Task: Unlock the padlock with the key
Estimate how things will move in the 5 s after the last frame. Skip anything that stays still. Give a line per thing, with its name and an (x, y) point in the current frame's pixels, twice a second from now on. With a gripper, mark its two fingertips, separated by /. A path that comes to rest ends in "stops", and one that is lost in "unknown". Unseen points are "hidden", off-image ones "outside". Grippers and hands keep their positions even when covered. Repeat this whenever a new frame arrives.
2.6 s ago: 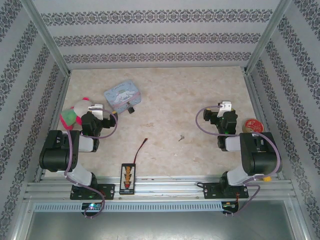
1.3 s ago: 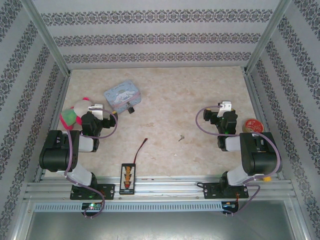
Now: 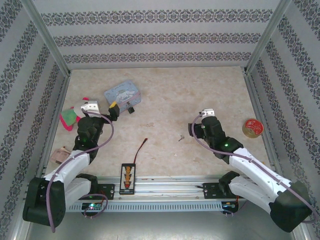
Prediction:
small silver key: (182, 138) (182, 138) (182, 138) (182, 138) (182, 138) (182, 139) (181, 134) (178, 128) (175, 125) (171, 124) (168, 124)
robot's left gripper: (96, 102)/(114, 102) (103, 101)/(120, 101) (104, 102)/(121, 101) (109, 104)/(125, 104) (111, 102)/(127, 102) (115, 103)/(130, 103) (132, 114)/(146, 118) (151, 124)/(161, 135) (161, 127)/(168, 137) (166, 126)/(171, 134) (167, 126)/(170, 130)
robot's right gripper: (193, 123)/(208, 122) (186, 134)/(198, 132) (182, 137)/(190, 136) (183, 138)/(189, 137) (182, 135)/(186, 135) (184, 135)/(184, 135) (181, 131)/(182, 131) (179, 127)/(180, 127) (174, 124)/(174, 124) (169, 123)/(170, 123) (167, 123)/(167, 123)

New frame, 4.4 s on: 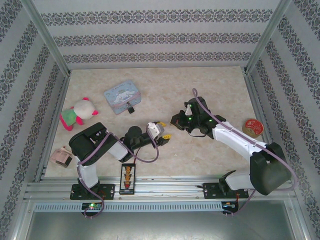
small silver key: (171, 124) (169, 124) (166, 125) (166, 126) (164, 128) (162, 130) (161, 130) hidden hidden hidden hidden
robot's left gripper: (166, 126)/(171, 134) (167, 126)/(170, 131) (167, 127)/(168, 128) (167, 128)/(167, 128) (166, 129)/(166, 129) (160, 132)/(160, 132) (159, 133)/(159, 133) stops
robot's right gripper: (170, 122)/(170, 122) (167, 122)/(168, 123) (165, 124)/(166, 124) (166, 124)/(166, 124) (173, 113)/(177, 113) (166, 124)/(169, 121) (160, 133)/(162, 130) (160, 133)/(161, 130) (158, 133)/(160, 130) stops

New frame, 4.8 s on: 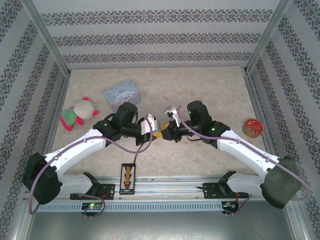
small silver key: hidden hidden hidden (167, 109) (165, 109) (164, 109) (162, 109) (162, 110) (162, 116) (162, 123) (162, 123)
robot's left gripper: (159, 136)/(159, 136) (158, 129)/(159, 136) (154, 114)/(160, 125) (155, 106)/(158, 111) (158, 106)/(160, 111) (159, 108)/(160, 111) (160, 109)/(160, 109) (159, 111)/(159, 111) (160, 119)/(160, 119) (159, 122)/(159, 122) (159, 122)/(159, 122)
robot's right gripper: (158, 133)/(159, 131) (161, 128)/(161, 128) (168, 116)/(168, 116) (170, 107)/(170, 107) (165, 108)/(165, 108) (164, 108)/(164, 108) (163, 108)/(163, 108) (165, 109)/(166, 108) (173, 112)/(175, 109) (166, 121)/(167, 119) (164, 122)/(165, 120)

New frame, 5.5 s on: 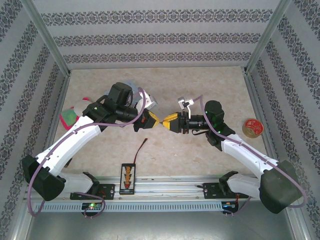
small silver key: (161, 122) (161, 122) (161, 122) (161, 122) (162, 120) (168, 120) (176, 120) (180, 120) (180, 118) stops
robot's left gripper: (159, 122)/(159, 122) (159, 122)/(159, 122) (159, 122)/(159, 122) (158, 122)/(158, 122) (156, 117)/(158, 122) (135, 99)/(151, 108) (123, 108)/(141, 106) (124, 112)/(139, 108) (124, 110)/(134, 106) (125, 109)/(133, 107) (126, 108)/(130, 107)
robot's right gripper: (163, 124)/(164, 121) (163, 124)/(163, 121) (162, 124)/(162, 122) (162, 123)/(162, 123) (163, 122)/(163, 122) (170, 120)/(170, 120) (180, 121)/(180, 121) (182, 121)/(182, 121) (181, 120)/(181, 120) stops

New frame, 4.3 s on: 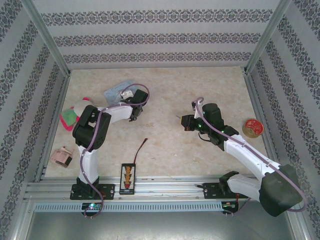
small silver key: (179, 118) (178, 117) (179, 118) (181, 123) (182, 129) (182, 130) (182, 129) (182, 129) (181, 130) (175, 131) (170, 130)
light blue tin box: (122, 97) (122, 96) (124, 97) (134, 102) (145, 107) (147, 107) (145, 105) (144, 104) (144, 104) (149, 105) (152, 107)
robot's left gripper: (125, 109)/(134, 106) (125, 109)/(133, 107) (127, 108)/(131, 106) (140, 114)/(144, 113) (154, 123)/(158, 121) (151, 124)/(159, 121) (148, 121)/(156, 119) (148, 119)/(155, 117) (149, 118)/(153, 117) (157, 121)/(161, 119) (160, 124)/(163, 122)
robot's right gripper: (181, 119)/(181, 119) (181, 118)/(181, 118) (180, 118)/(180, 118) (183, 122)/(183, 122) (183, 133)/(183, 133) (183, 132)/(183, 132) (183, 131)/(183, 131) (183, 131)/(183, 131) (183, 131)/(183, 131) (176, 133)/(176, 133) (170, 131)/(171, 131)

